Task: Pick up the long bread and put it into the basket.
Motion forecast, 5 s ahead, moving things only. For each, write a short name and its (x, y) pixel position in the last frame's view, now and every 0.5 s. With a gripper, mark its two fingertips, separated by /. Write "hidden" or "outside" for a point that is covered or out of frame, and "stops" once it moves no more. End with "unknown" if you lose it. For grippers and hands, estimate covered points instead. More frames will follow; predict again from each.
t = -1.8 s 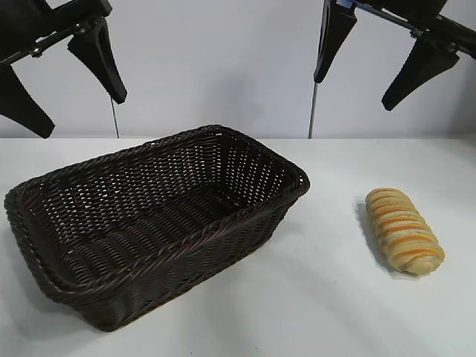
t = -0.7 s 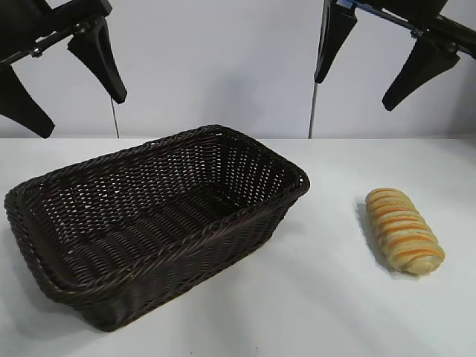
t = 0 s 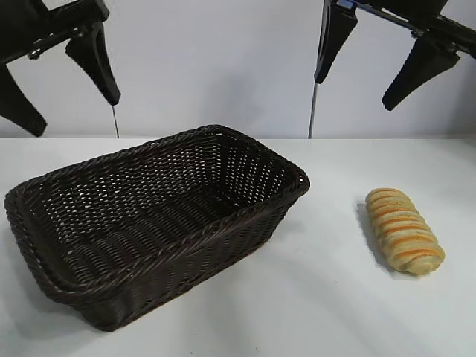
dark wicker basket: (155, 224) (155, 224) (155, 224) (155, 224) (155, 224) (155, 224) (156, 228) (163, 237) (169, 205) (174, 166) (172, 196)
left gripper: (40, 135)/(115, 104) (18, 175)/(76, 145) (0, 215)/(46, 185) (0, 245)/(63, 214) (1, 269)/(75, 239) (14, 286)/(71, 258) (35, 278)/(62, 263) (43, 263)/(59, 255) (56, 218)/(71, 211) (70, 171)/(85, 165) (75, 195)/(89, 189)

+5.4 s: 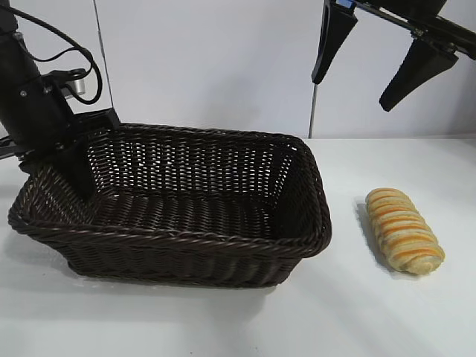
dark wicker basket: (172, 205) (178, 202) (181, 216) stops
left gripper: (77, 205)/(91, 199) (80, 205)/(95, 199) (79, 218)/(100, 211) (60, 213)/(112, 203) (32, 182)/(108, 167) (12, 151)/(90, 131) (2, 136)/(80, 117) (7, 137)/(86, 112) (20, 136)/(102, 102) (30, 136)/(111, 101) (34, 144)/(115, 108)

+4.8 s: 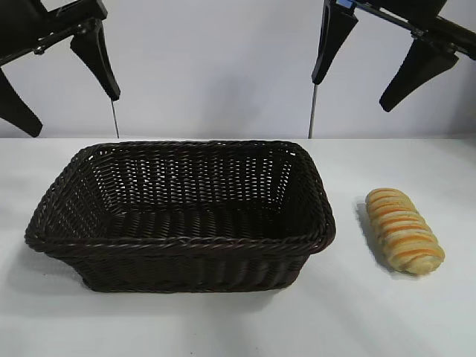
left gripper: (36, 136)/(116, 100) (31, 156)/(112, 121) (28, 164)/(111, 130) (26, 157)/(109, 124) (14, 138)/(100, 109) (3, 132)/(89, 107) (9, 131)/(96, 101) (22, 136)/(107, 101) (30, 140)/(113, 102) stops
right gripper: (315, 83)/(385, 111) (315, 83)/(385, 111) (315, 83)/(384, 110) (315, 83)/(384, 110) (316, 85)/(386, 112) (317, 86)/(388, 113) (318, 87)/(388, 113) (318, 87)/(388, 113) (330, 94)/(401, 115) (356, 108)/(427, 118) (382, 122)/(452, 122)

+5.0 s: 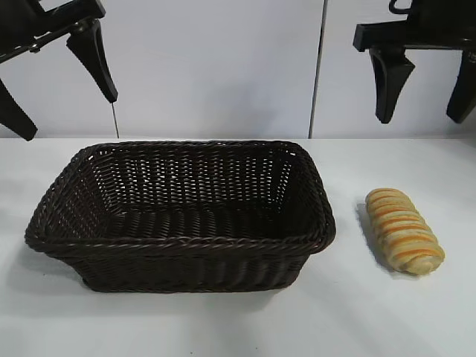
long striped bread: (404, 231) (404, 231) (404, 231) (405, 232) (406, 232) (407, 221) (387, 148) (310, 133) (233, 118) (228, 145) (227, 166)
right gripper: (385, 123)/(454, 122) (420, 161)/(472, 162) (413, 195)/(473, 201) (402, 212)/(454, 219) (407, 230)/(428, 232) (409, 217)/(423, 220) (390, 144)/(402, 147) (314, 128)/(326, 131) (238, 113)/(250, 115) (232, 139)/(244, 141) (230, 162)/(242, 163)

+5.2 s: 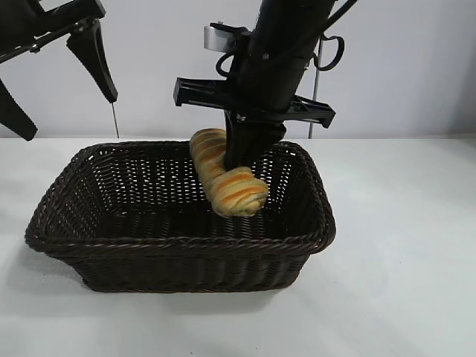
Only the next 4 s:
long striped bread: (227, 173) (230, 204) stops
right gripper: (230, 169)/(242, 170) (214, 173)/(253, 174) (216, 151)/(283, 156) (263, 119)/(343, 125) (302, 106)/(384, 110) (316, 105)/(399, 109) (320, 102)/(402, 108) (313, 99)/(395, 108) (307, 95)/(388, 107)

